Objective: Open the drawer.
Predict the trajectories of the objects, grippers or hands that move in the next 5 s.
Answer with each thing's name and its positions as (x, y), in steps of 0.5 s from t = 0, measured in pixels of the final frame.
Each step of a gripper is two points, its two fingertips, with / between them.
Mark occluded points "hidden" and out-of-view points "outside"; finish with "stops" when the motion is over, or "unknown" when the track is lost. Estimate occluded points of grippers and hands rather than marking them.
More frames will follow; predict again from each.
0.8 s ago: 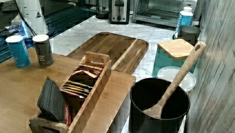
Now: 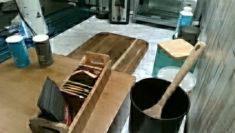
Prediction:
black robot gripper: outside outside (105, 34)/(117, 27) (94, 44)/(111, 38) (91, 53)/(107, 48) (92, 58)/(105, 54) (92, 63)/(104, 60) (92, 66)/(104, 64) (94, 63)/(107, 61) (95, 61)/(110, 59) (97, 59)/(113, 57)

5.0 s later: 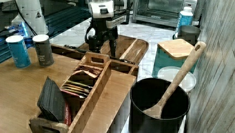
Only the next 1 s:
wooden drawer: (89, 68) (93, 63) (97, 58)
black robot gripper: (97, 59)/(113, 57) (102, 53)/(117, 52) (108, 47)/(120, 46)

